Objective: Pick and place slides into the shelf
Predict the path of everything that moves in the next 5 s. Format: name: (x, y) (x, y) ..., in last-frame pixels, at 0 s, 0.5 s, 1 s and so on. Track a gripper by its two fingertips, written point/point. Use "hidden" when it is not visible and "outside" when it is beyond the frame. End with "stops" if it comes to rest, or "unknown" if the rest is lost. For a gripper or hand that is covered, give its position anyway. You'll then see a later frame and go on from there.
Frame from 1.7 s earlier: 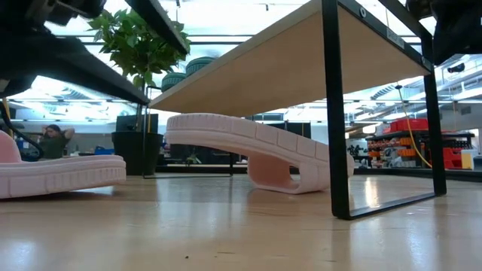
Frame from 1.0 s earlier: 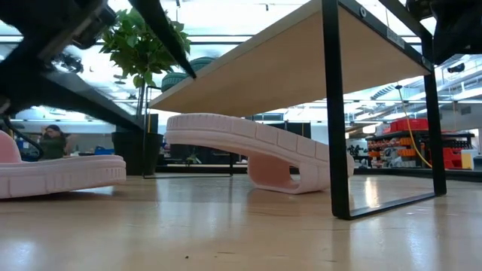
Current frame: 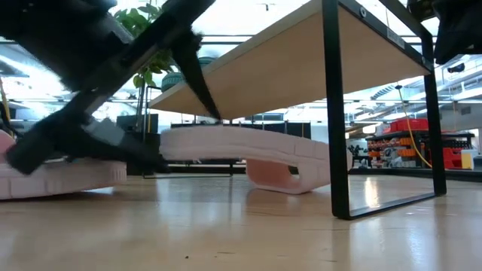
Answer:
pink slide sandal: (260, 154) (255, 151) (250, 148) (217, 88) (185, 28) (192, 2) hidden hidden hidden hidden hidden
robot's left gripper: (169, 168)/(217, 121) (186, 156)/(218, 122) (176, 138)/(189, 124) (105, 45)/(118, 31) outside outside outside outside outside outside outside
robot's right gripper: (438, 45)/(440, 50) (438, 45)/(440, 50) (437, 45)/(439, 50) (438, 45)/(439, 50) (436, 42)/(436, 48) (406, 9)/(404, 18) outside outside outside outside outside

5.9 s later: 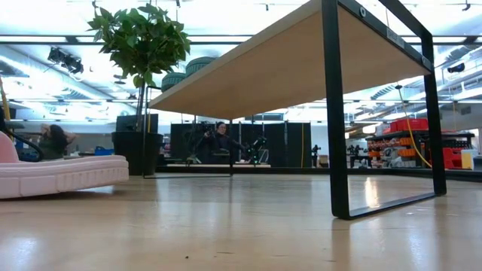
pink slide sandal: hidden hidden hidden hidden hidden hidden hidden (296, 3) (293, 4) (306, 3) (313, 2)

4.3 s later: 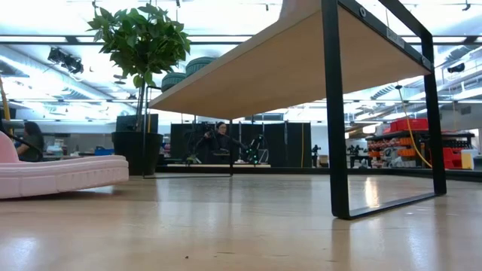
pink slide sandal: (303, 4) (310, 3) (314, 2) (323, 2) (331, 2) (354, 4) (359, 5) (346, 5) (323, 5) (310, 7) (300, 11)

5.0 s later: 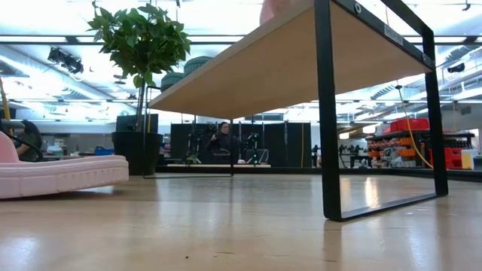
pink slide sandal: (300, 11) (300, 11) (300, 11) (300, 11) (300, 11) (297, 11) (286, 13) (281, 14) (284, 13) (291, 11) (290, 15)
robot's right gripper: outside outside outside outside (340, 29)/(311, 21) (324, 45)/(298, 37) (315, 44)/(306, 42) (329, 34)/(322, 32) (332, 17)/(326, 14) (363, 19)/(356, 18) (363, 29)/(355, 28)

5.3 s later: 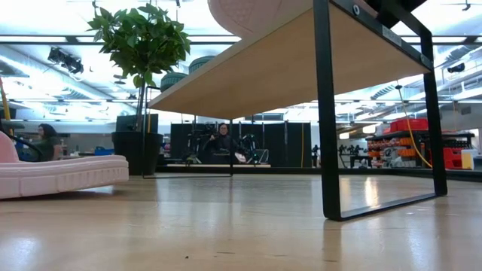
pink slide sandal: (294, 17) (302, 18) stops
robot's right gripper: (367, 30)/(356, 29) (398, 26)/(368, 30) (404, 2)/(360, 13) outside (373, 13)/(372, 15) (378, 3)/(376, 7) (376, 2)/(374, 6) outside/(364, 3) outside outside outside

